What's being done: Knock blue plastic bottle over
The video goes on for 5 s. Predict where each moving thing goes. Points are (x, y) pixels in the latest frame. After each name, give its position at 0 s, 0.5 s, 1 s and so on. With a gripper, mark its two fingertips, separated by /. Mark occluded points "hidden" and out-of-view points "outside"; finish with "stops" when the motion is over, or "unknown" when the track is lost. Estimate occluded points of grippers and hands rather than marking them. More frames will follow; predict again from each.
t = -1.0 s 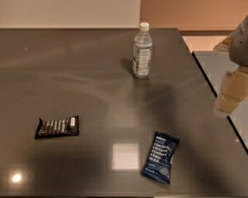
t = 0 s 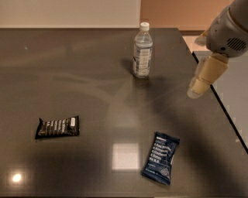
clear plastic water bottle: (142, 53) (142, 53) (142, 53) (142, 53) (142, 53) (143, 51) (145, 50) (150, 52) (162, 57) (164, 66) (160, 70)
robot gripper: (192, 95)/(196, 42) (172, 80)/(179, 38) (156, 68)/(160, 39) (147, 62)/(150, 40) (139, 58)/(142, 39) (138, 53)/(140, 44) (140, 51)/(141, 45) (145, 54)/(147, 47) (157, 60)/(158, 52) (159, 70)/(159, 61) (154, 75)/(155, 65)

